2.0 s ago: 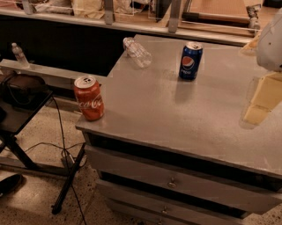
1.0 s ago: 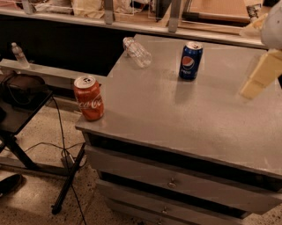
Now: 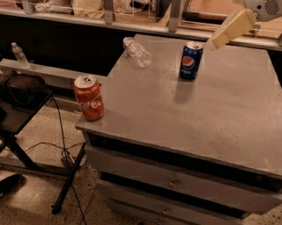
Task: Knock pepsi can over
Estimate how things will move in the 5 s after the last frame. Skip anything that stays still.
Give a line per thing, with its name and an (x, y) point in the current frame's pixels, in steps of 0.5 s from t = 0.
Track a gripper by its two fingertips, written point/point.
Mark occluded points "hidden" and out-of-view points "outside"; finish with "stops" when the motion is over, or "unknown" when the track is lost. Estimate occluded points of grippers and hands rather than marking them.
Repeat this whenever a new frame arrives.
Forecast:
robot gripper with yellow fingers: (209, 47)/(230, 0) (197, 49)/(221, 11) (192, 49)/(217, 15) (190, 50)/(216, 19) (189, 57)/(214, 29) (187, 63)/(212, 37) (185, 67)/(208, 43) (184, 63)/(191, 50) (182, 63)/(188, 52) stops

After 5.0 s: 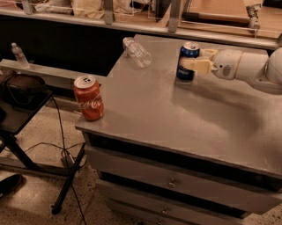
blue Pepsi can: (188, 62) (191, 60) (203, 52) (215, 47) (223, 51) (225, 50) (228, 49) (230, 53) (226, 61) (222, 69) (220, 76)
robot gripper with yellow fingers: (182, 63)/(188, 53) (184, 61)/(191, 51) (196, 54)/(202, 42) (207, 51)/(212, 38) (213, 56)/(216, 42) (216, 56)/(218, 40) (220, 57)/(220, 39) (222, 64)/(220, 41) (221, 73)/(214, 50) (220, 81)/(208, 58) (219, 88)/(205, 66)

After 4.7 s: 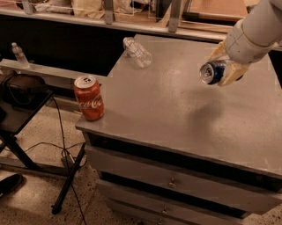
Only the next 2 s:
blue Pepsi can: (221, 71) (219, 78) (211, 87) (205, 95) (204, 94)
robot gripper with yellow fingers: (219, 84)/(207, 62) (218, 90)/(204, 68) (227, 96)/(200, 61) (237, 101)/(197, 51) (238, 100)/(199, 49)

